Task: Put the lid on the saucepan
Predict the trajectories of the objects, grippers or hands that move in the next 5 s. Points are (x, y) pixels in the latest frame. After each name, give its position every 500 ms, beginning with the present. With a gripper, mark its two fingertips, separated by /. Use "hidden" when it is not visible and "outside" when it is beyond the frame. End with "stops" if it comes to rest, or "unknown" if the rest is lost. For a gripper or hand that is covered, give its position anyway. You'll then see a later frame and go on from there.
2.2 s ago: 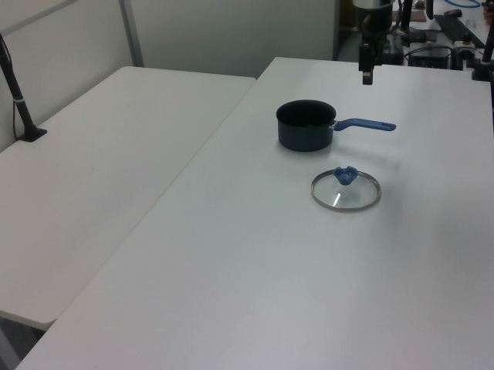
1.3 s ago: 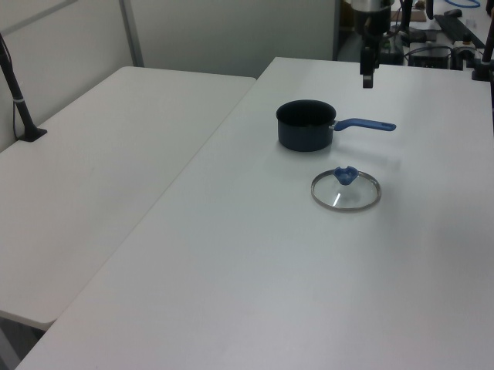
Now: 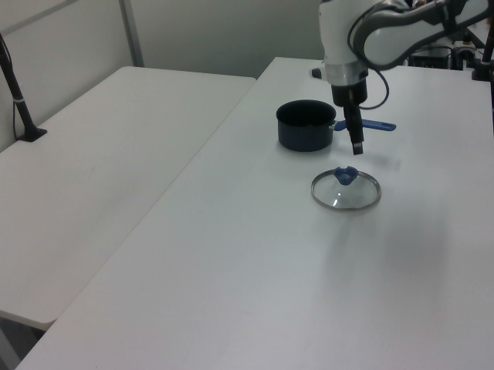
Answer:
glass lid with blue knob: (346, 188) (346, 188) (346, 188) (346, 188) (346, 188) (346, 188) (345, 188) (342, 179) (341, 154) (335, 121) (326, 108)
gripper: (354, 137)/(358, 155) (352, 155)/(358, 174) (347, 162)/(353, 180) (347, 167)/(352, 184) (343, 169)/(348, 185) (344, 171)/(348, 184) (343, 172)/(348, 184) (341, 163)/(345, 176) (343, 137)/(348, 149) (336, 101)/(338, 112) (331, 89)/(330, 99)

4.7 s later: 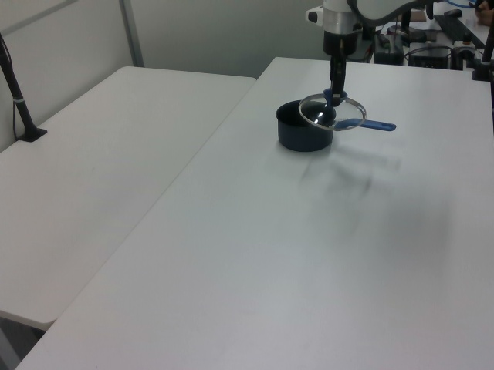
glass lid with blue knob: (332, 111) (324, 106) (314, 109) (306, 112) (305, 112) (306, 112) (304, 111) (303, 110) (305, 111) stops
gripper: (334, 95)/(335, 106) (327, 91)/(326, 101) (314, 94)/(311, 103) (308, 97)/(305, 107) (307, 98)/(304, 107) (307, 98)/(304, 107) (304, 97)/(301, 106) (305, 96)/(301, 105) (305, 96)/(302, 106) (306, 97)/(303, 106) (309, 98)/(306, 108)

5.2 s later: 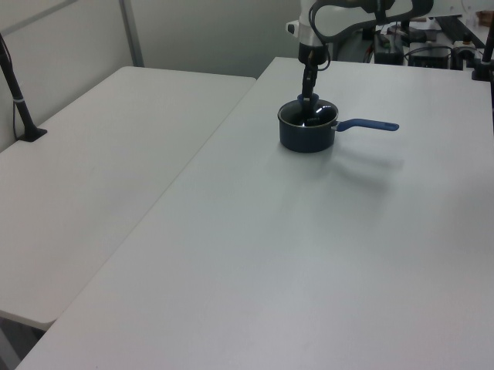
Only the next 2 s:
gripper: (309, 99)/(307, 108) (309, 103)/(304, 114) (310, 97)/(304, 111) (333, 69)/(325, 82) (360, 62)/(352, 78)

